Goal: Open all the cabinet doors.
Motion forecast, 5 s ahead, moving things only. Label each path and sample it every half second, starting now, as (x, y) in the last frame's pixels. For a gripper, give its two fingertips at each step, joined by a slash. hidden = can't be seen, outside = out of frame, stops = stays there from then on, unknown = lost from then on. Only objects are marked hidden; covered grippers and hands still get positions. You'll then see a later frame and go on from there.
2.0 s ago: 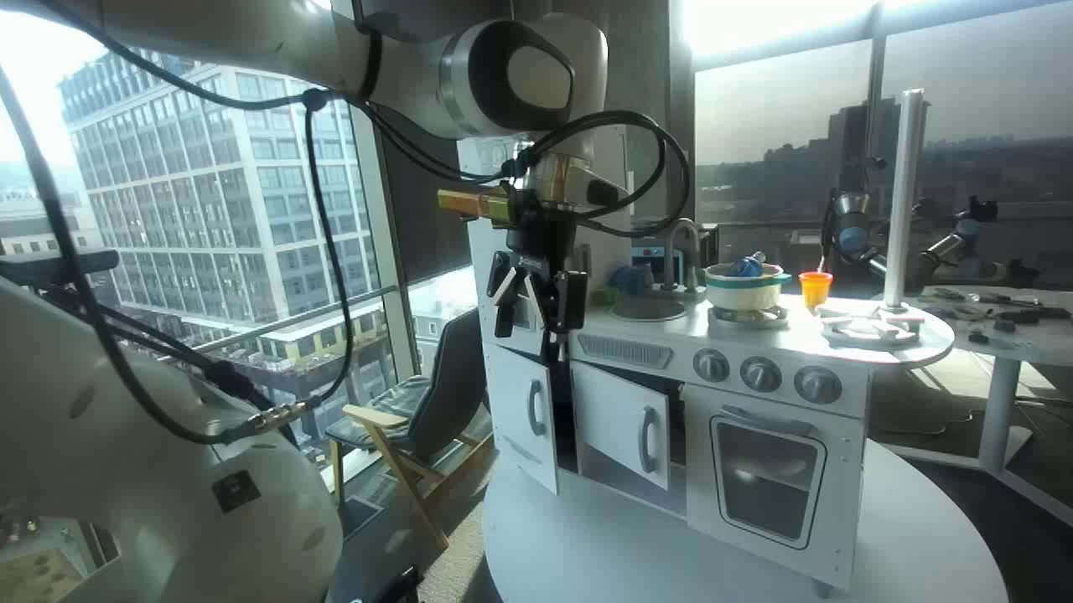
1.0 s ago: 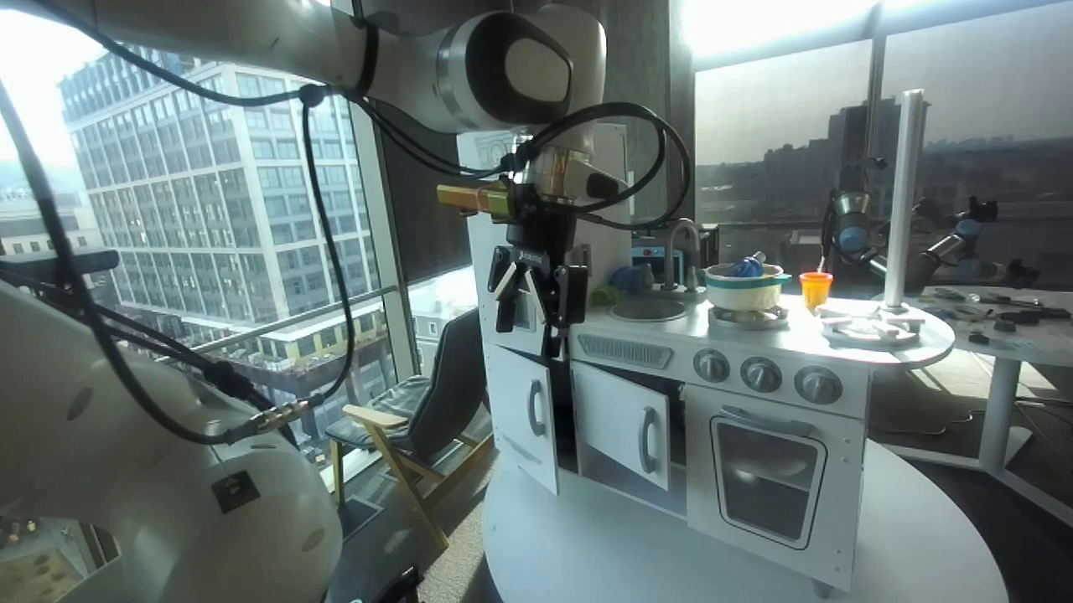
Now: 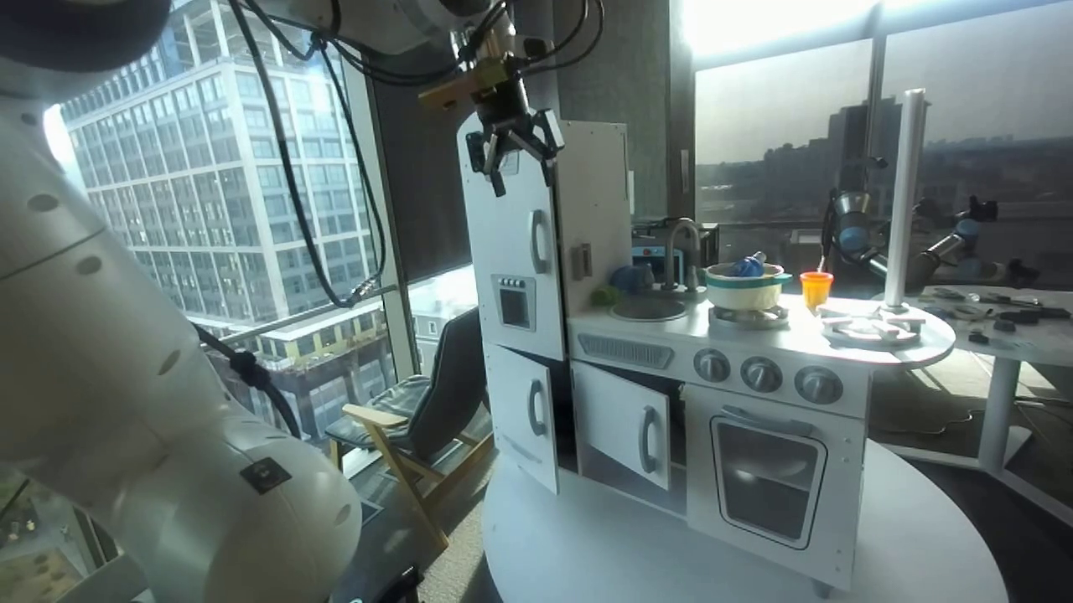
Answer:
tall white arched fridge door: (511, 231) (511, 231) (511, 231) (511, 231) (511, 231) (506, 232) (471, 238) (424, 239) (413, 235) stops
gripper: (553, 186)/(506, 197) (532, 88)/(488, 114) (544, 86)/(500, 112) (594, 58)/(552, 92) (618, 66)/(577, 96) (572, 96)/(530, 112) (512, 95)/(467, 104) (473, 111)/(426, 112) (514, 94)/(470, 102) (524, 84)/(480, 93) (513, 76)/(466, 83)

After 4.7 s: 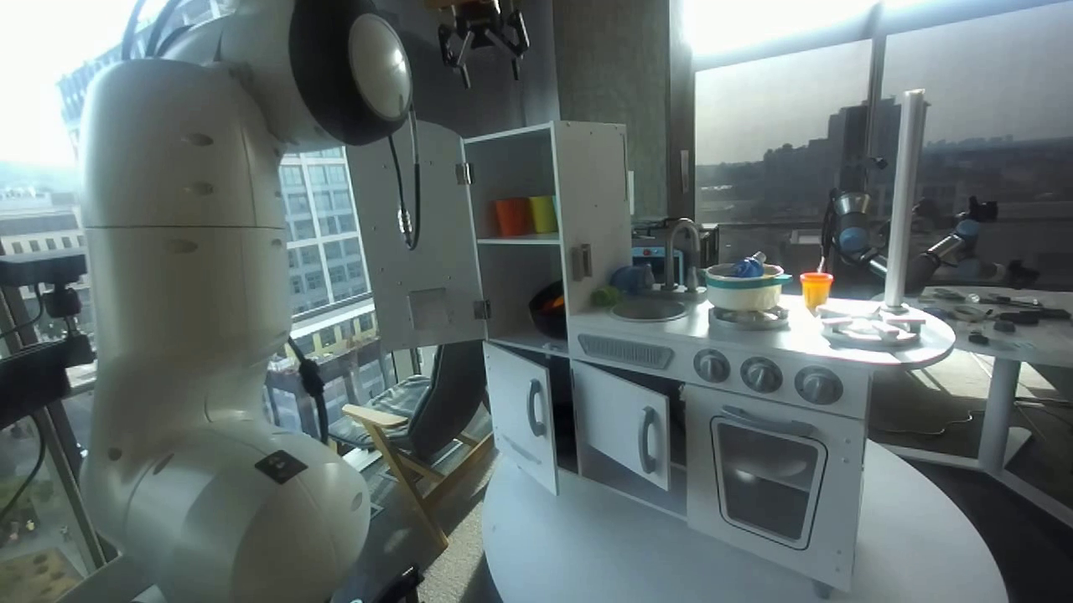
gripper: (518, 78)/(473, 86) (522, 87)/(475, 91) (578, 160)/(531, 156) (583, 213)/(536, 204) (582, 212)/(534, 203) (564, 262)/(521, 246) (528, 349)/(489, 321) (550, 393)/(506, 369) (581, 392)/(536, 379) (582, 389)/(538, 387) (543, 370)/(503, 375)

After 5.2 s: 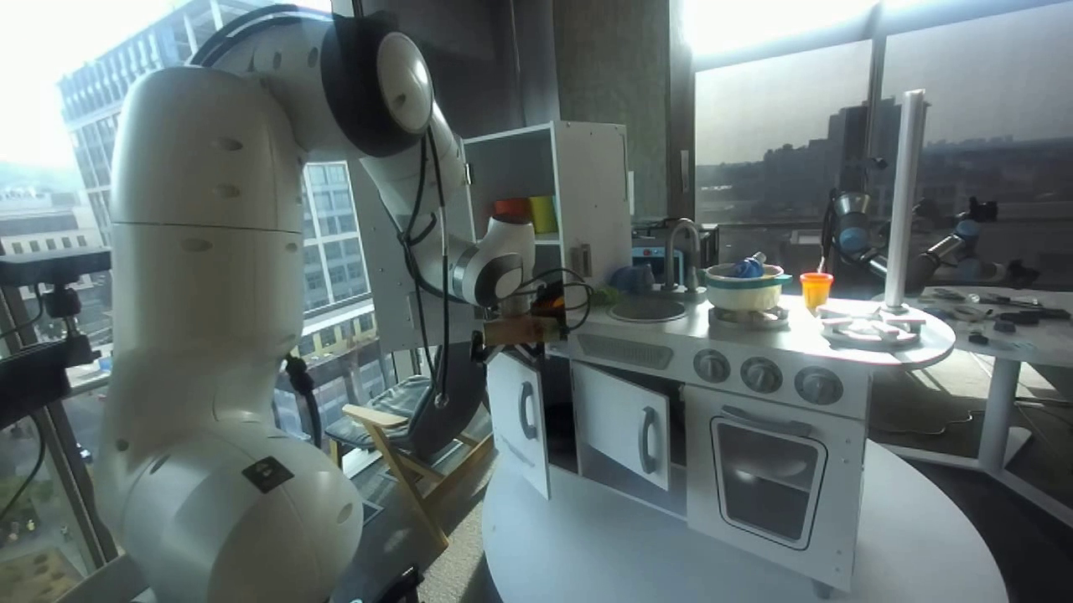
small white freezer door: (518, 419) (483, 418) (448, 417) (443, 400) stops
gripper: (526, 370)/(486, 375) (484, 374)/(443, 370) (457, 363)/(417, 352) (504, 327)/(461, 321) (558, 309)/(511, 302) (607, 353)/(555, 340) (640, 384)/(586, 375) (678, 400)/(621, 401) (690, 399)/(638, 408) (678, 397)/(629, 409) (608, 392)/(562, 394)

